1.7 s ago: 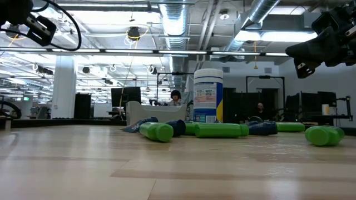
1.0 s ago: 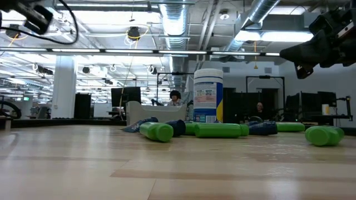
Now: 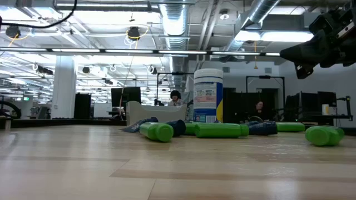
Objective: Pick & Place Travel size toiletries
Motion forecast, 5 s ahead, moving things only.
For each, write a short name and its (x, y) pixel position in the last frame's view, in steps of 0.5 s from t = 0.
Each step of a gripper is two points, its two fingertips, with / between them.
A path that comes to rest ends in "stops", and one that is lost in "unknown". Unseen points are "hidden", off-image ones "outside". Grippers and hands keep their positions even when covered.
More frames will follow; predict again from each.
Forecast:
dark blue tube: (140, 125) (140, 125) (140, 125) (140, 125) (140, 125) (140, 125) (140, 125) (140, 125) (142, 121) (149, 63) (145, 79)
robot's left gripper: outside outside outside (124, 20)/(124, 20) (163, 17)/(165, 16) (166, 68)/(174, 63) (152, 107)/(163, 107) (143, 129)/(155, 131) (144, 125)/(148, 124) (152, 65)/(154, 64) (149, 83)/(150, 83)

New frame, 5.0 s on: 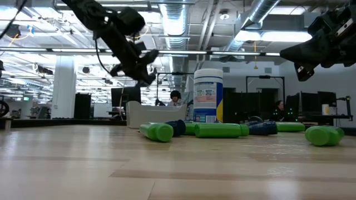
robot's left gripper: (149, 83)/(150, 83) (148, 104)/(151, 104) (149, 104)/(154, 104) (168, 66)/(174, 63) (185, 70)/(190, 66) (191, 102)/(196, 102) (187, 121)/(192, 123) (185, 126)/(190, 126) (184, 90)/(194, 85) (165, 105)/(177, 101) (160, 118)/(175, 114)

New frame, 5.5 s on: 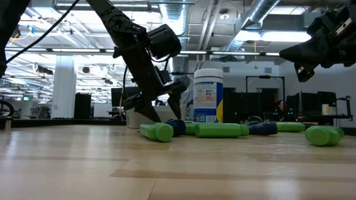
dark blue tube: (178, 125) (178, 125) (178, 125) (178, 125) (174, 125) (174, 124) stops
robot's left gripper: (162, 123)/(180, 118) (163, 124)/(179, 120) (162, 130)/(177, 126) (166, 131)/(173, 129) (184, 113)/(185, 112) (182, 72)/(187, 69) (175, 106)/(186, 104) (162, 123)/(175, 120) (162, 122)/(175, 115) (170, 99)/(182, 95) (177, 120)/(188, 116)

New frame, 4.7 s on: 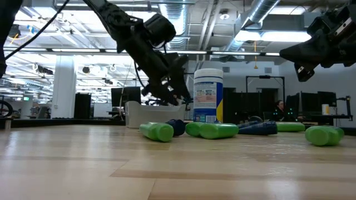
dark blue tube: (174, 124) (169, 125) (169, 125) (169, 125) (169, 125) (170, 125) (171, 125) (171, 125) (171, 125) (169, 125) (166, 125)
robot's left gripper: (179, 104)/(189, 99) (171, 119)/(183, 114) (168, 95)/(178, 92) (167, 101)/(175, 99) (162, 121)/(170, 123) (160, 128)/(167, 129) (161, 128)/(166, 128) (175, 98)/(183, 94) (178, 107)/(185, 104) (166, 121)/(174, 116) (165, 89)/(176, 85)

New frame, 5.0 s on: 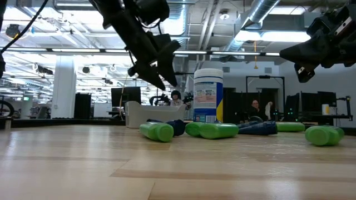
dark blue tube: (166, 125) (166, 125) (166, 125) (166, 125) (166, 125) (165, 124) (174, 98) (154, 71) (148, 83) hidden hidden
robot's left gripper: (165, 89)/(176, 85) (158, 109)/(172, 108) (149, 122)/(163, 123) (146, 128)/(159, 128) (149, 126)/(160, 126) (153, 127)/(158, 126) (163, 101)/(169, 97) (149, 74)/(154, 72) (140, 84)/(145, 83) (142, 86)/(149, 83) (160, 78)/(162, 67)

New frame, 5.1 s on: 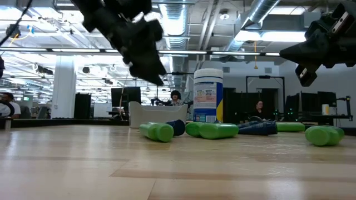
dark blue tube: (173, 128) (173, 128) (173, 128) (173, 128) (172, 128) (173, 114) (175, 80) (159, 77) (156, 98) hidden hidden
robot's left gripper: (163, 85)/(166, 75) (170, 115)/(167, 112) (162, 124)/(155, 121) (158, 128)/(150, 127) (163, 139)/(154, 139) (161, 138)/(157, 137) (172, 86)/(174, 84) (154, 79)/(159, 79) (151, 101)/(157, 100) (151, 103)/(157, 103) (151, 77)/(162, 72)

